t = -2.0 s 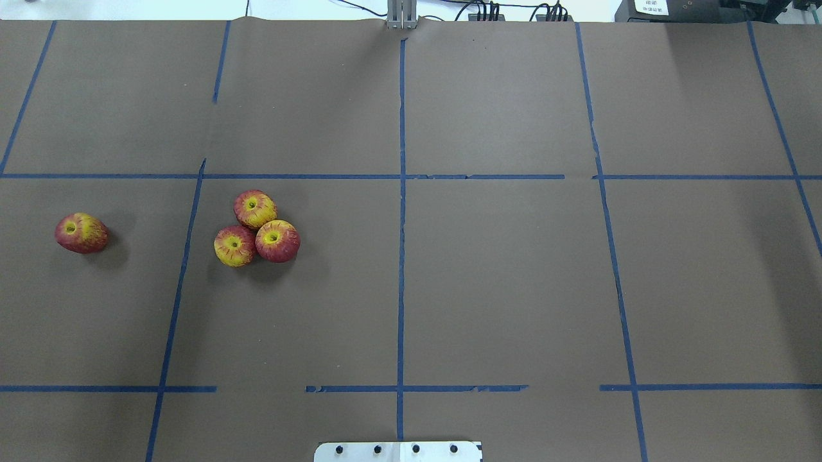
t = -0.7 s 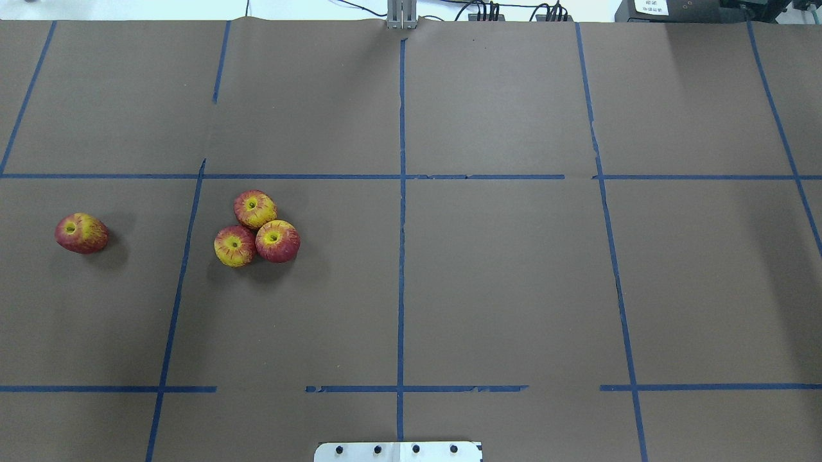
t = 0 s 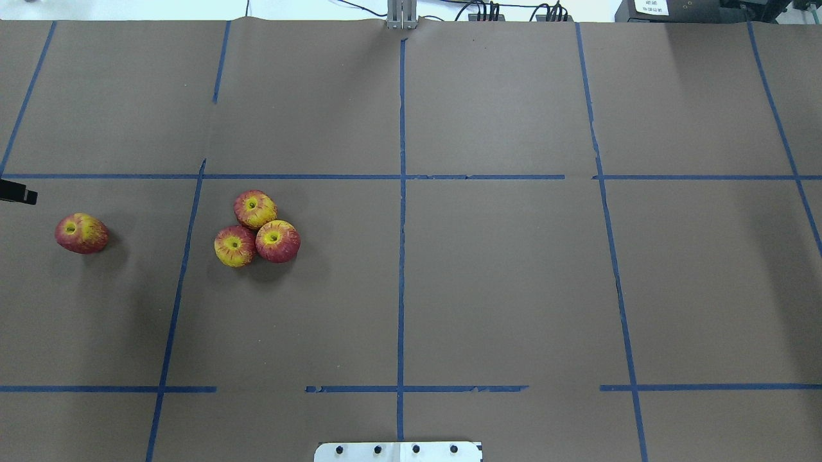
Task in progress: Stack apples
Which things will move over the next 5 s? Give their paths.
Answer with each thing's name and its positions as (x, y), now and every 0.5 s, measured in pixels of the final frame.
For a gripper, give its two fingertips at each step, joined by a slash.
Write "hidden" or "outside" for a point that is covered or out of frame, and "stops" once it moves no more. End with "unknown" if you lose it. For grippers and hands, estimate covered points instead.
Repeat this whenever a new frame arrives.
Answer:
red-yellow apple: (82, 234) (82, 234) (82, 234) (82, 234) (84, 234) (94, 226) (109, 215) (124, 203) (176, 203) (229, 204) (240, 209)
black robot gripper: (35, 201)/(36, 194) (76, 210)/(77, 202) (99, 222)/(99, 215) (103, 232)/(103, 225) (105, 239)/(105, 230) (117, 234)/(117, 223) (133, 223)/(132, 211) (149, 211)/(148, 200) (201, 208)/(201, 196) (253, 205)/(255, 194) (264, 209)/(264, 198)

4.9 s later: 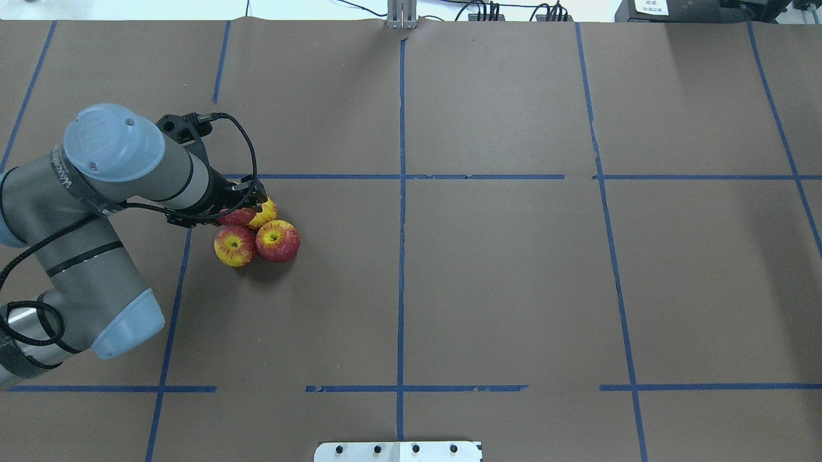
red-yellow apple: (239, 205) (245, 221) stops
black robot gripper: (262, 207)/(263, 195) (269, 220)/(268, 207) (274, 221)/(274, 207) (277, 210)/(276, 199) (241, 182)/(240, 170) (154, 167)/(154, 156) outside outside outside outside outside

